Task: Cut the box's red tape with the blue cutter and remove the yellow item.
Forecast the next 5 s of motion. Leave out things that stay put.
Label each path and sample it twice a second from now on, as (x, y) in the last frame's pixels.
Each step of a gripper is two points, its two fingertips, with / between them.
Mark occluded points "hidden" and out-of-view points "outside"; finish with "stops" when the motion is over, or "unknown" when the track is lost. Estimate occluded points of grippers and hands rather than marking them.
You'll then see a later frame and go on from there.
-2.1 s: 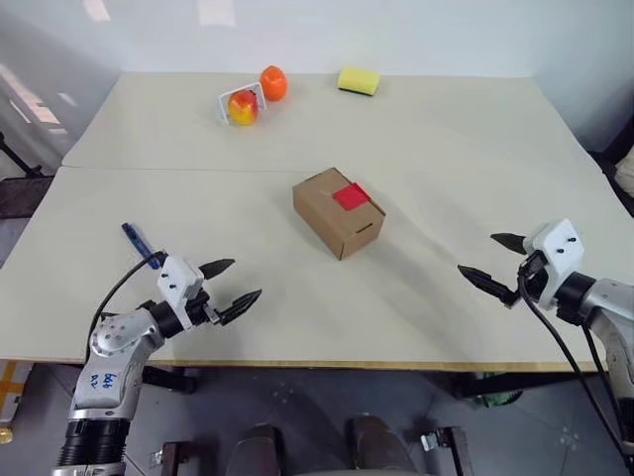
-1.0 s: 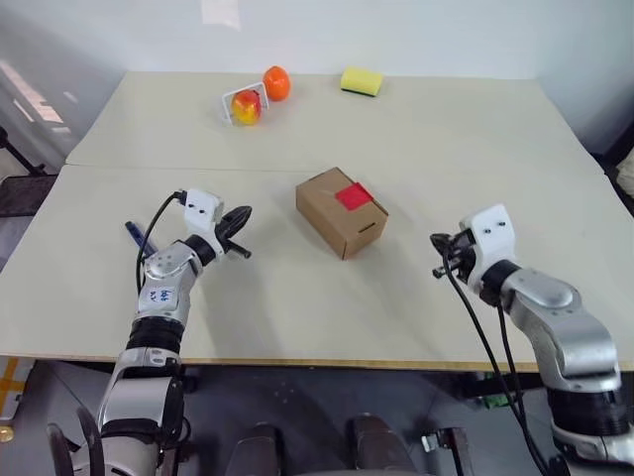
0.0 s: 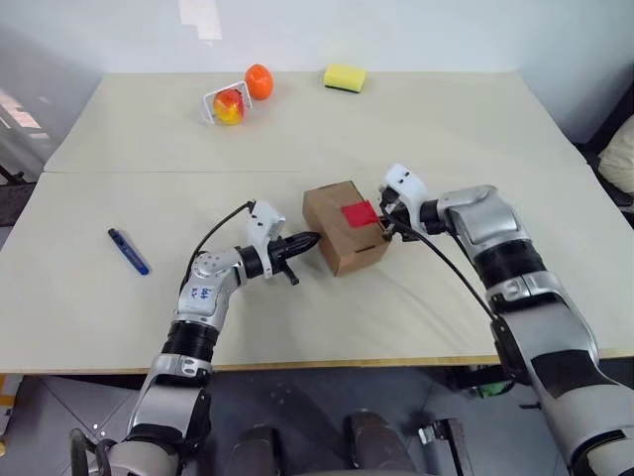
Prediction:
cardboard box with red tape: (347, 228) (358, 243) (363, 251) (366, 256) (369, 256) (382, 258) stops
left gripper: (318, 233)/(321, 236) (330, 249)/(332, 253) (334, 259)/(336, 262) (309, 241)/(314, 246) (202, 178)/(221, 180) (147, 215)/(185, 200) (138, 237)/(175, 228) (140, 244)/(164, 236) (145, 245)/(162, 236) (152, 244)/(164, 238) (173, 232)/(188, 227)
right gripper: (380, 207)/(378, 212) (384, 218)/(381, 222) (378, 215)/(376, 219) (384, 208)/(381, 213) (436, 197)/(427, 210) (427, 171)/(413, 206) (396, 166)/(389, 207) (391, 168)/(388, 211) (393, 167)/(388, 209) (400, 174)/(392, 214) (408, 177)/(396, 217)

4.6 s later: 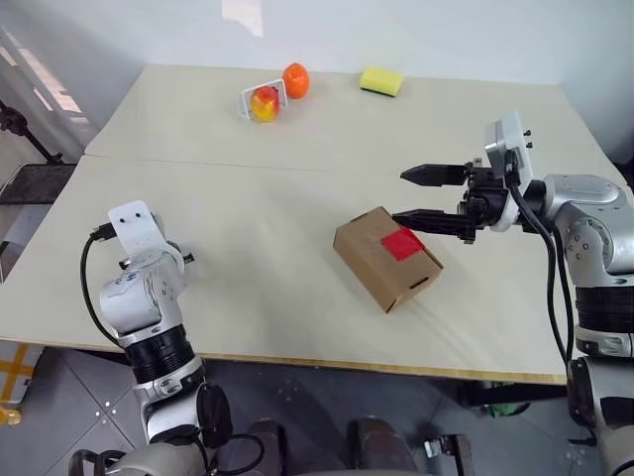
left gripper: (155, 244)/(166, 238) (178, 229)/(193, 224) (206, 210)/(224, 207) (230, 192)/(250, 191) (208, 194)/(232, 196) (135, 221)/(174, 226) (21, 292)/(88, 284) (68, 262)/(129, 253) (116, 237)/(169, 227) (155, 232)/(196, 221) (167, 239)/(199, 221)
right gripper: (400, 176)/(391, 216) (410, 177)/(397, 217) (419, 180)/(403, 219) (430, 185)/(411, 223) (451, 191)/(430, 228) (472, 200)/(452, 234) (472, 203)/(461, 236) (486, 193)/(475, 231) (492, 184)/(482, 226) (479, 182)/(467, 221) (477, 180)/(466, 220)

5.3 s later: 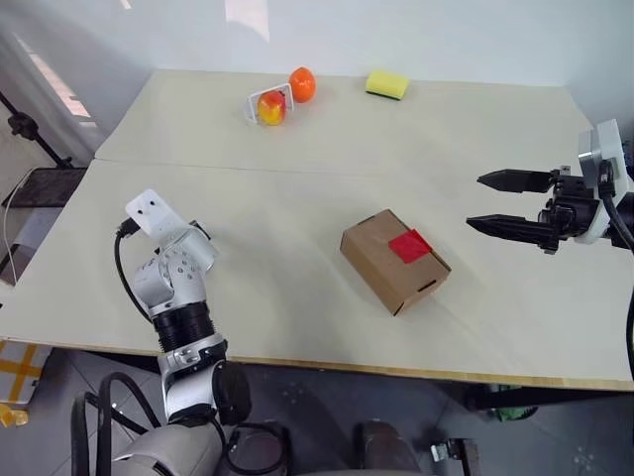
cardboard box with red tape: (394, 261) (394, 261) (390, 263) (382, 262) (386, 262) (392, 264) (389, 263) (387, 262) stops
blue cutter: hidden hidden hidden hidden (190, 266) (267, 305) (260, 322) (263, 326) (263, 328) (262, 331) (259, 336)
left gripper: (168, 244)/(195, 226) (170, 248)/(183, 237) (172, 249)/(179, 245) (157, 256)/(164, 254) (184, 271)/(191, 272) (259, 302)/(260, 313) (254, 316)/(254, 327) (258, 321)/(257, 331) (258, 323)/(257, 333) (257, 326)/(256, 336) (253, 330)/(251, 341)
right gripper: (477, 179)/(466, 220) (477, 179)/(466, 220) (477, 178)/(466, 218) (471, 177)/(460, 218) (477, 192)/(464, 236) (457, 217)/(445, 270) (375, 273)/(371, 326) (321, 318)/(322, 323) (284, 325)/(286, 331) (282, 328)/(284, 334) (291, 328)/(293, 333)

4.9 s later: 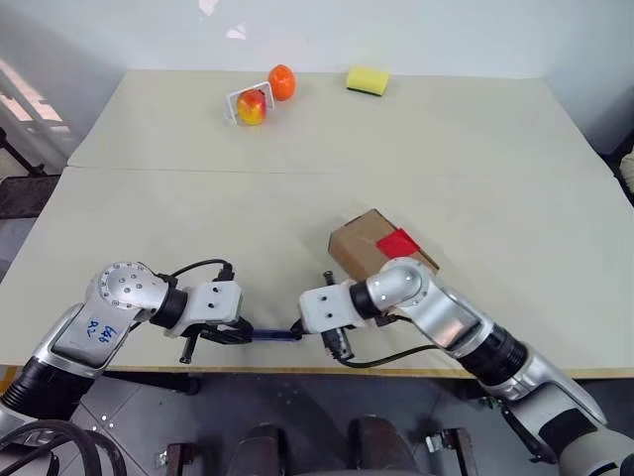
blue cutter: (260, 335) (259, 337) (260, 337) (268, 310) (277, 283) (287, 252) (300, 225) (309, 208) (308, 210) (315, 203) (348, 178)
left gripper: (254, 329)/(252, 340) (253, 332)/(251, 343) (254, 332)/(253, 343) (261, 307)/(261, 317) (269, 282)/(270, 291) (278, 252)/(280, 261) (291, 225)/(295, 234) (299, 209)/(303, 218) (298, 211)/(302, 221) (279, 191)/(298, 222) (289, 219)/(309, 251)
right gripper: (290, 328)/(292, 334) (293, 325)/(295, 330) (292, 333)/(294, 339) (306, 286)/(304, 301) (320, 239)/(313, 263) (333, 205)/(322, 238) (313, 207)/(311, 226) (300, 209)/(303, 217) (306, 205)/(309, 211) (321, 196)/(324, 202) (358, 171)/(361, 177)

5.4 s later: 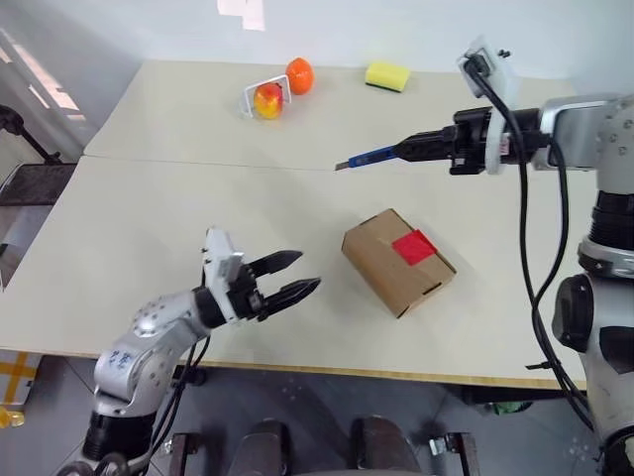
blue cutter: (378, 156) (437, 160) (455, 181) (446, 206) (443, 210) (449, 206) (452, 207) (454, 208) (461, 220) (459, 218) (462, 224)
left gripper: (303, 253)/(321, 280) (365, 225)/(369, 233) (384, 235)/(385, 240) (389, 237)/(389, 242) stops
right gripper: (392, 149)/(394, 155) (453, 155)/(455, 162) (469, 177)/(470, 183) (455, 201)/(456, 208) (451, 205)/(452, 212) (457, 202)/(458, 209) (460, 203)/(461, 209) (462, 204)/(463, 210) (465, 216)/(466, 223) (466, 214)/(467, 221) (470, 220)/(471, 226)

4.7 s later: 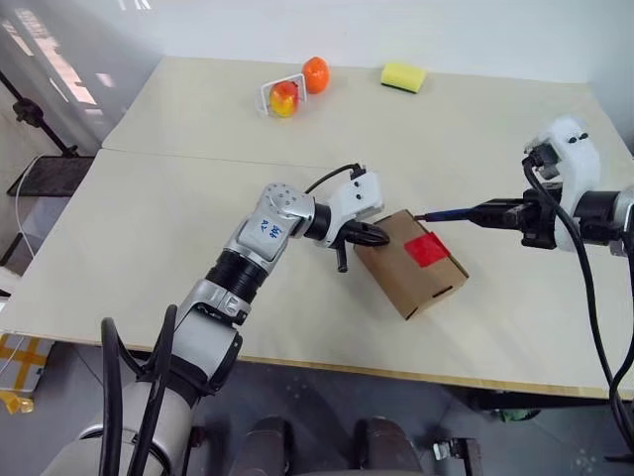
blue cutter: (457, 215) (466, 229) (472, 231) (476, 235) (478, 239) (480, 244) (481, 254) (483, 270) (502, 279) (544, 225) (518, 258)
left gripper: (389, 237)/(389, 242) (390, 237)/(390, 242) (397, 237)/(397, 242) (399, 236)/(399, 241) (401, 235)/(401, 241) (402, 234)/(402, 240) (404, 234)/(404, 240) (407, 233)/(407, 239) (409, 232)/(409, 238) (406, 228)/(406, 234) (406, 222)/(407, 227)
right gripper: (466, 211)/(467, 218) (473, 226)/(474, 232) (478, 227)/(479, 234) (483, 232)/(484, 239) (486, 237)/(487, 244) (489, 243)/(489, 250) (488, 252)/(488, 259) (492, 266)/(493, 274) (515, 276)/(516, 283) (560, 226)/(558, 233) (527, 270)/(521, 275)

